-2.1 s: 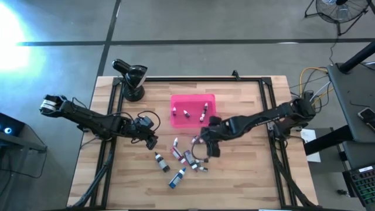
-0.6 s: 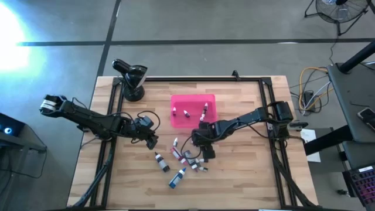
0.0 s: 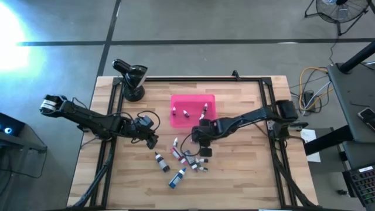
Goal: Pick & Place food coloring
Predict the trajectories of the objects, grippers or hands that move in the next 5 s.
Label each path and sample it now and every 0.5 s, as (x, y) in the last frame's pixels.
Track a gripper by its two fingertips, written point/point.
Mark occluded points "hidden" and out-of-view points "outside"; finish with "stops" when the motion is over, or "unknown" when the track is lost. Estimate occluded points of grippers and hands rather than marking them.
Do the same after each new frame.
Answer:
small white-capped food coloring bottle: hidden hidden (186, 109) (178, 109) (177, 109) (177, 109) (177, 109) (177, 109) (177, 109) (177, 109) hidden
robot's left gripper: (155, 132)/(158, 136) (156, 132)/(159, 135) (165, 134)/(169, 136) (174, 134)/(177, 137) (172, 136)/(176, 137) (175, 138)/(179, 139) (175, 138)/(179, 140) (174, 138)/(176, 139) (173, 141)/(175, 142) (174, 142)/(174, 142) (187, 128)/(187, 128)
robot's right gripper: (198, 141)/(198, 139) (193, 114)/(198, 109) (206, 129)/(213, 123) (229, 136)/(237, 131) (238, 130)/(245, 127) (236, 129)/(243, 124) (233, 130)/(240, 126) stops

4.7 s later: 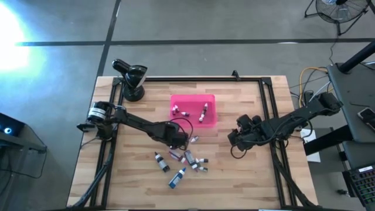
small white-capped food coloring bottle: (195, 139) (195, 139) (195, 139) (195, 139) (195, 139) hidden hidden hidden hidden (200, 103) (200, 102)
robot's left gripper: (175, 141)/(175, 141) (194, 113)/(194, 113) (186, 106)/(191, 110) (185, 133)/(189, 140) (169, 141)/(173, 147) (164, 138)/(167, 143) (163, 138)/(166, 142) (163, 136)/(166, 140) (163, 136)/(166, 140) (162, 133)/(166, 137) (163, 138)/(166, 143)
robot's right gripper: (232, 129)/(239, 125) (232, 129)/(239, 124) (231, 130)/(238, 125) (216, 138)/(219, 130) (203, 149)/(202, 140) (196, 143)/(194, 136) (197, 145)/(194, 138) (200, 144)/(198, 139) (192, 140)/(192, 138) (196, 103)/(201, 97) (213, 133)/(215, 122)

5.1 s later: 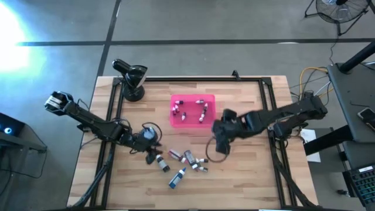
small white-capped food coloring bottle: (203, 161) (203, 161) hidden hidden hidden hidden hidden (191, 107) stops
robot's left gripper: (162, 145)/(163, 151) (160, 152)/(161, 158) (161, 150)/(162, 157) (161, 150)/(161, 157) (161, 149)/(162, 155) (161, 148)/(163, 154) (162, 146)/(163, 152) (162, 145)/(164, 151) (163, 143)/(165, 149) (164, 147)/(165, 154) (158, 150)/(156, 156)
robot's right gripper: (215, 137)/(217, 127) (220, 153)/(222, 143) (208, 166)/(208, 156) (201, 166)/(201, 157) (202, 164)/(202, 157) (202, 161)/(202, 158) (200, 125)/(202, 122) (202, 115)/(206, 108) (209, 158)/(209, 149) (208, 172)/(210, 164) (212, 180)/(216, 173)

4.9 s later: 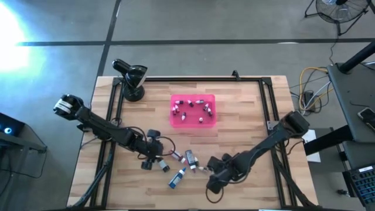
large black food coloring bottle: (162, 162) (162, 163) (161, 164) hidden hidden hidden hidden (120, 167) (123, 168) (125, 168) (125, 165)
robot's left gripper: (163, 150)/(161, 157) (158, 154)/(155, 160) (160, 156)/(157, 162) (154, 159)/(153, 162) (129, 158)/(130, 161) (110, 161)/(111, 164) (106, 165)/(108, 168) (115, 169)/(117, 171) (117, 168)/(120, 172) (119, 166)/(122, 171) (121, 165)/(124, 170)
robot's right gripper: (211, 179)/(215, 172) (210, 177)/(215, 170) (211, 177)/(215, 170) (211, 176)/(216, 170) (217, 171)/(223, 165) (219, 161)/(224, 155) (221, 145)/(226, 139) stops

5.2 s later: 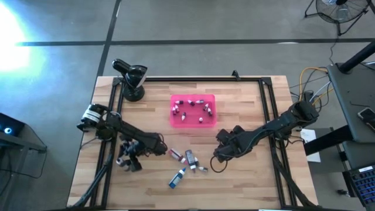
robot's left gripper: (120, 159)/(122, 165) (127, 159)/(129, 165) (158, 142)/(160, 147) (152, 136)/(157, 138) (149, 145)/(154, 149) (133, 155)/(141, 161) (120, 162)/(128, 168) (118, 166)/(126, 171) (120, 166)/(126, 171) stops

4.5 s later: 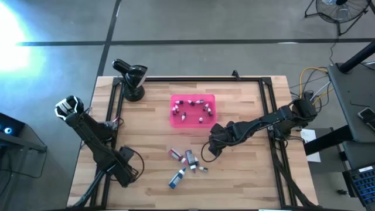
robot's left gripper: (120, 168)/(124, 171) (121, 169)/(124, 171) (124, 166)/(127, 169) (124, 166)/(128, 169) (126, 165)/(130, 168) (126, 166)/(129, 168) (131, 162)/(134, 164) (153, 135)/(155, 137) (173, 110)/(175, 112) (174, 112)/(176, 114) (174, 113)/(176, 116)
robot's right gripper: (216, 142)/(220, 137) (216, 142)/(220, 137) (216, 142)/(220, 137) (216, 142)/(220, 137) (216, 142)/(220, 136) (216, 142)/(220, 136) (215, 136)/(220, 130) (228, 129)/(234, 125) (229, 131)/(234, 126) (228, 130)/(234, 126) (227, 128)/(233, 124)

